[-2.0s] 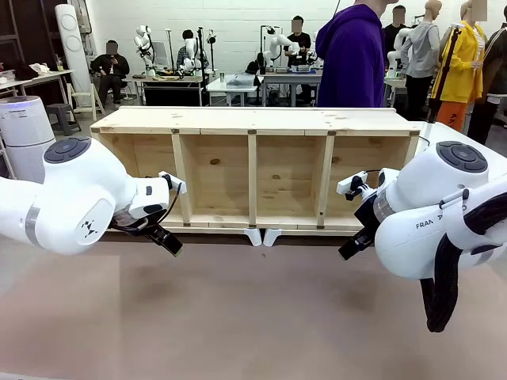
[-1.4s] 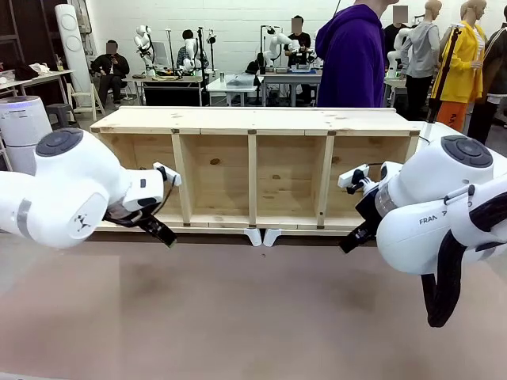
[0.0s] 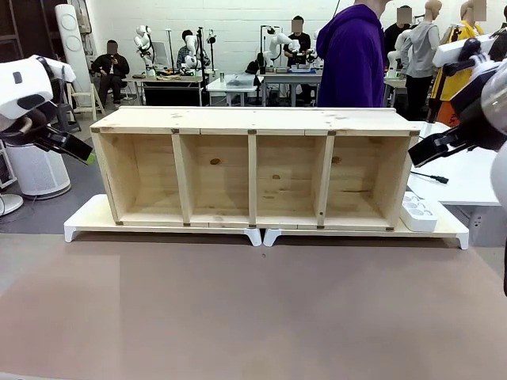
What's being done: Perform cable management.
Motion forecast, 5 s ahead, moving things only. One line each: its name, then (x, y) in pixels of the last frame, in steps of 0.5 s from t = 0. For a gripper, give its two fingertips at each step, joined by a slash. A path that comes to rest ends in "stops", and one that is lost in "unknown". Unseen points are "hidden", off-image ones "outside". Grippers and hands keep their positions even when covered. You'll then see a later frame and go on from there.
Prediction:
black power cable with plug: (428, 176) (428, 176) (428, 176) (433, 177) (423, 174) (348, 145) (255, 110) (181, 82) hidden hidden hidden

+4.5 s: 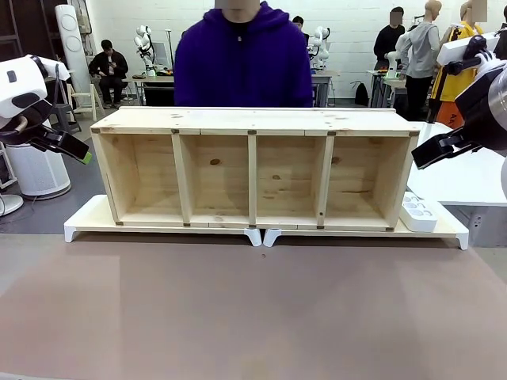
black power cable with plug: hidden hidden hidden hidden (185, 245) (185, 255) (181, 269) (174, 275) (164, 279) (160, 281) (160, 281)
robot's right gripper: (471, 146)/(420, 162) (471, 146)/(420, 162) (471, 146)/(420, 162) (471, 146)/(420, 162) (471, 146)/(420, 162) (471, 146)/(420, 162) (471, 146)/(420, 162) (471, 146)/(420, 162) (471, 146)/(420, 162) (471, 146)/(420, 162) (432, 153)/(388, 171)

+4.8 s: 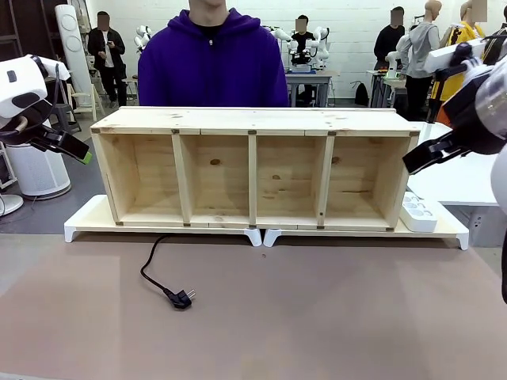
robot's right gripper: (455, 151)/(407, 168) (408, 152)/(368, 171) (341, 169)/(309, 189) (287, 186)/(260, 206) (255, 198)/(229, 216) (233, 210)/(206, 227) (216, 233)/(188, 252) (214, 234)/(186, 253) (214, 234)/(186, 254) (198, 252)/(172, 271) (189, 271)/(164, 292)

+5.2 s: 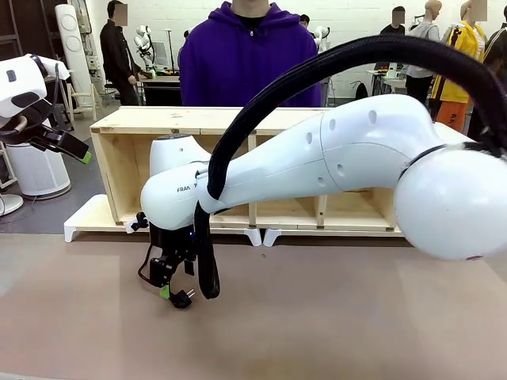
black power cable with plug: (159, 281) (159, 281) (162, 280) (166, 279) (167, 277) (167, 278) (167, 278) (173, 281) (196, 291) (240, 297) (268, 293)
robot's right gripper: (189, 276)/(164, 297) (185, 280)/(162, 300) (181, 287)/(168, 299) (177, 293)/(174, 296) (178, 292)/(175, 294) (179, 292)/(175, 295) (179, 292)/(175, 295) (181, 301)/(177, 305) (206, 318)/(201, 323) (262, 323)/(256, 327) (283, 316)/(276, 320)

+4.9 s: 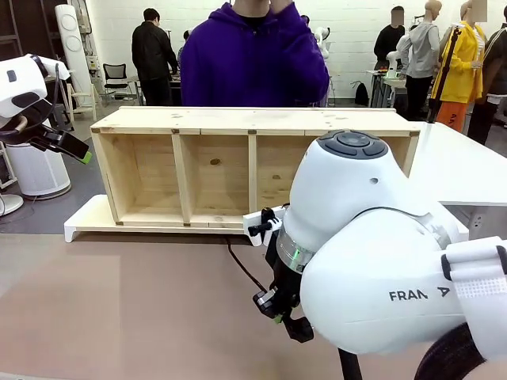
black power cable with plug: (268, 293) (269, 294) (276, 284) (320, 245) (352, 219) (367, 214) (379, 210) (379, 209) (379, 208) (383, 201) (383, 193)
robot's right gripper: (283, 316)/(277, 320) (283, 319)/(277, 322) (291, 302)/(284, 305) (336, 264)/(328, 265) (430, 224)/(421, 223) (486, 209)/(477, 209) (468, 199)/(460, 198) (475, 199)/(467, 198) (473, 198)/(465, 197) (476, 194)/(468, 193) (491, 168)/(484, 168)

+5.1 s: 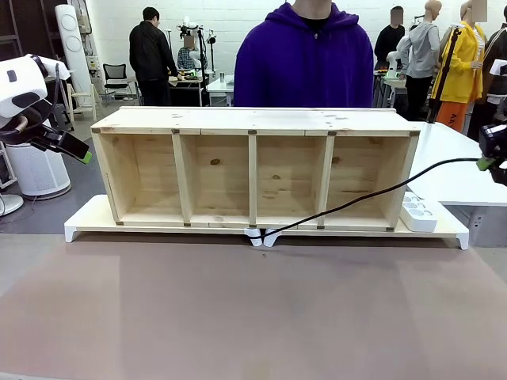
black power cable with plug: (383, 192) (380, 183) (373, 177) (372, 180) (375, 195) (378, 206) stops
robot's right gripper: (491, 166)/(484, 166) (491, 147)/(484, 147) (483, 135)/(477, 136) (480, 138)/(474, 139) (466, 152)/(460, 152) (451, 153)/(446, 153) (451, 151)/(446, 152) (451, 152)/(446, 152) (451, 152)/(446, 152) (454, 151)/(444, 152) (462, 149)/(438, 152)

